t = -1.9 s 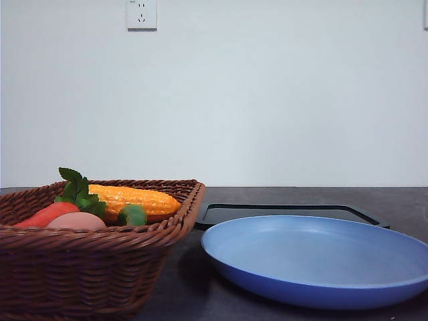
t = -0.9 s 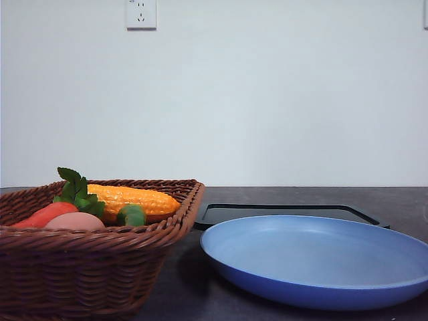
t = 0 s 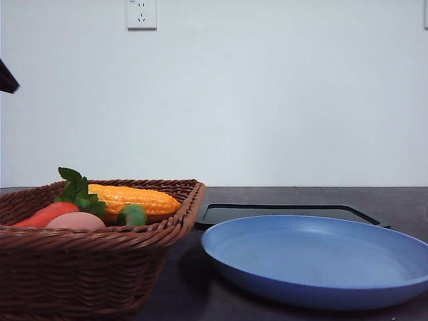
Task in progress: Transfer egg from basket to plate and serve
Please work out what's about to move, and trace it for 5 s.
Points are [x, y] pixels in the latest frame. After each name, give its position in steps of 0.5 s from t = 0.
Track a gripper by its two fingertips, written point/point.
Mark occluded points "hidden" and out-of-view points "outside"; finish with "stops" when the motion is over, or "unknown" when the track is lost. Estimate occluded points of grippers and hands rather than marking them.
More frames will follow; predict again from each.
brown egg: [76, 229] [76, 229] [76, 229] [76, 229] [76, 229] [76, 229] [76, 229] [70, 228] [62, 227] [131, 73] [199, 45]
blue plate: [320, 260] [320, 260] [320, 260] [329, 258] [362, 205] [379, 158] [381, 149] [377, 145] [371, 141] [327, 119] [291, 147]
robot's left gripper: [29, 94]/[29, 94] [63, 121]/[82, 98] [63, 121]/[82, 98] [60, 126]/[87, 93] [58, 151]/[92, 125] [86, 204]/[122, 194] [80, 254]/[118, 253] [90, 255]/[107, 254] [83, 247]/[95, 247] [156, 64]/[167, 58] [218, 74]/[231, 67]
robot's right gripper: outside [415, 188]/outside [386, 246]/[399, 253] [399, 249]/[399, 249] outside outside outside outside outside [399, 120]/[399, 120] [364, 150]/[364, 150]

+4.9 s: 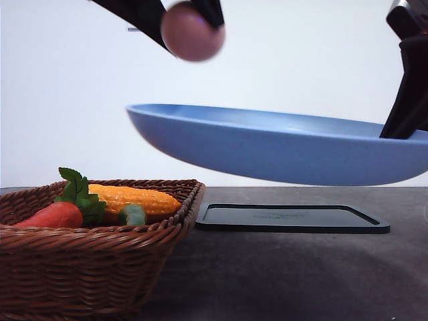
brown egg: [193, 31] [222, 101] [238, 128] [313, 139] [325, 159] [270, 182] [253, 199] [257, 201] [258, 201] [258, 200] [250, 199]
blue plate: [293, 144] [285, 160] [288, 166] [288, 170] [286, 176] [286, 185] [283, 202] [288, 207] stops
robot's left gripper: [211, 56]/[223, 47] [246, 132]/[261, 127] [241, 151]/[284, 141] outside outside outside outside outside outside outside [45, 50]/[45, 50]
robot's right gripper: [367, 148]/[367, 148] [368, 155]/[368, 155] [374, 159]/[374, 159] [378, 171]/[378, 171] [352, 169]/[352, 169] [335, 186]/[335, 186] [333, 205]/[333, 205] [337, 207]/[353, 215] [344, 126]/[357, 133] [322, 40]/[322, 40] [327, 50]/[327, 50]

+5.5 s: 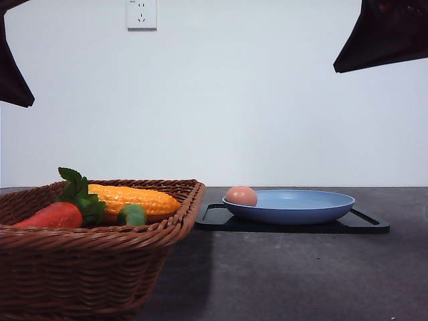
robot's left gripper: [42, 105]/[42, 105] [40, 106]/[40, 106] outside outside outside stops
robot's right gripper: [329, 60]/[329, 60] [328, 56]/[328, 56] [328, 56]/[328, 56] [328, 56]/[328, 56] [328, 56]/[328, 56] [328, 56]/[328, 56] outside outside outside stops

